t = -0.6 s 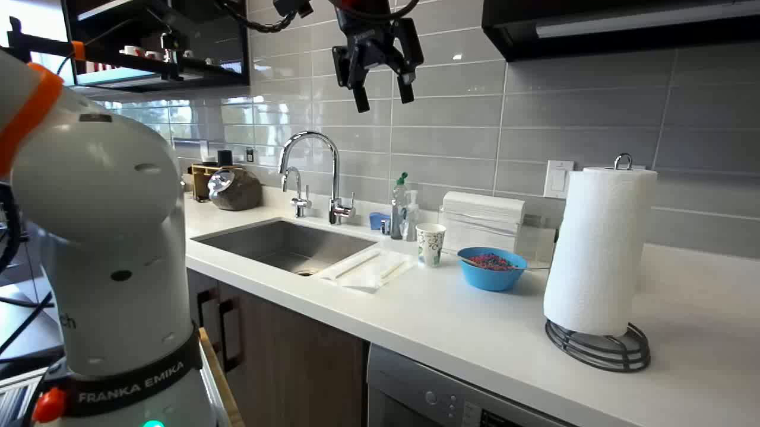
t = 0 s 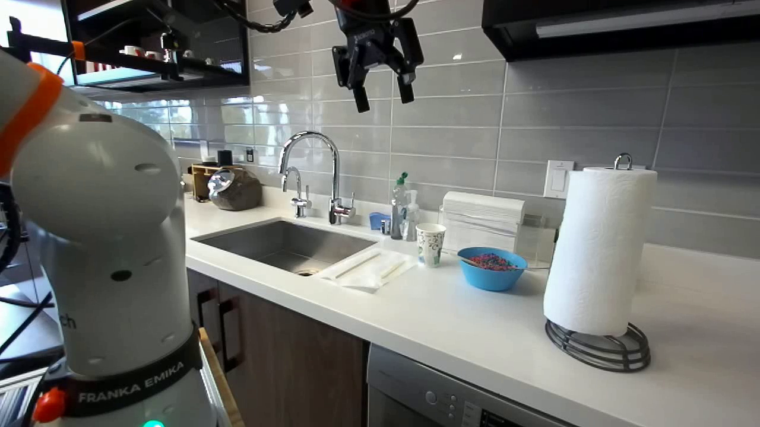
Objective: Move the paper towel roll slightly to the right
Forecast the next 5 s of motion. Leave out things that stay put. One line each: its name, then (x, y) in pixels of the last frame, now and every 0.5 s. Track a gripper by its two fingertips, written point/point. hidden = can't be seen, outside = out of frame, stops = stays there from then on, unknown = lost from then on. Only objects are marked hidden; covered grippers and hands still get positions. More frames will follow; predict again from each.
gripper: (410, 104)/(369, 113) (436, 98)/(397, 109) (505, 110)/(470, 119) (545, 138)/(516, 135) (565, 142)/(538, 139) (595, 137)/(562, 134) (645, 143)/(600, 142) (653, 158)/(623, 157) (641, 162)/(632, 162) stops

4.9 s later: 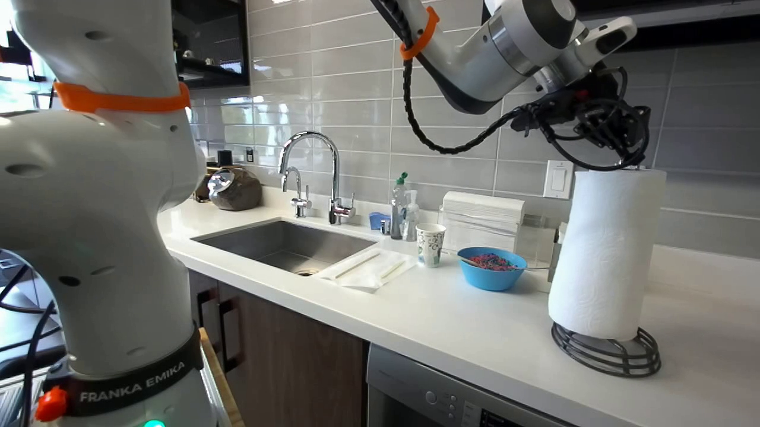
white paper towel roll on wire holder: (607, 268) (611, 255) (616, 241) (639, 232) (663, 238) (675, 251) (691, 260) (695, 262) stops
gripper: (638, 161)/(634, 161) (634, 147)/(630, 147) (650, 134)/(646, 134) (670, 131)/(667, 131) (703, 136)/(700, 136) (715, 153)/(712, 153) (734, 159)/(732, 158) (742, 158)/(740, 157) (748, 141)/(733, 136) (713, 125)/(678, 124) (663, 127)/(620, 124)

